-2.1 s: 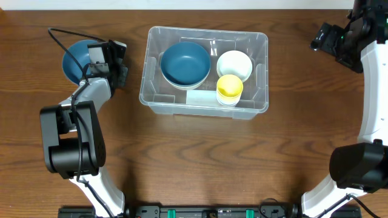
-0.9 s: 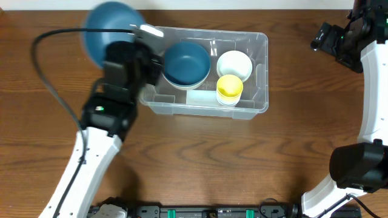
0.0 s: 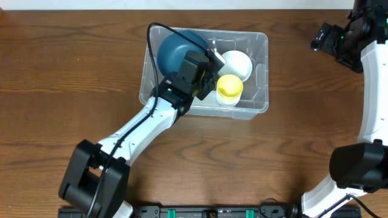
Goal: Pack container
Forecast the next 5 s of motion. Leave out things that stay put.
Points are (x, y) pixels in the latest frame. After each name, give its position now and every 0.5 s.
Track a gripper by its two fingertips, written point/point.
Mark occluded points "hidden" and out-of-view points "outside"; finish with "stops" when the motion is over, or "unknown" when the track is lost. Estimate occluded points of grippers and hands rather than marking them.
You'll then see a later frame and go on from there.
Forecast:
robot's left gripper: (207, 71)/(208, 72) (192, 62)/(207, 77) (157, 55)/(189, 74) (121, 92)/(158, 109) (105, 135)/(141, 149) (93, 136)/(130, 134) (100, 112)/(132, 110) (103, 118)/(133, 115) (108, 123)/(138, 121) stops

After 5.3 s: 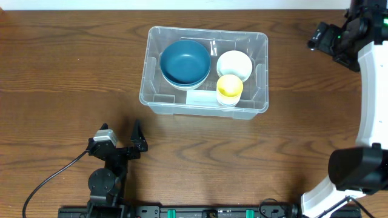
robot's right gripper: (309, 43)/(341, 59) (300, 46)/(340, 57) (329, 82)/(372, 91) (300, 96)/(330, 99) (288, 117)/(323, 107) (276, 120)/(311, 111) (266, 126)/(299, 118) stops

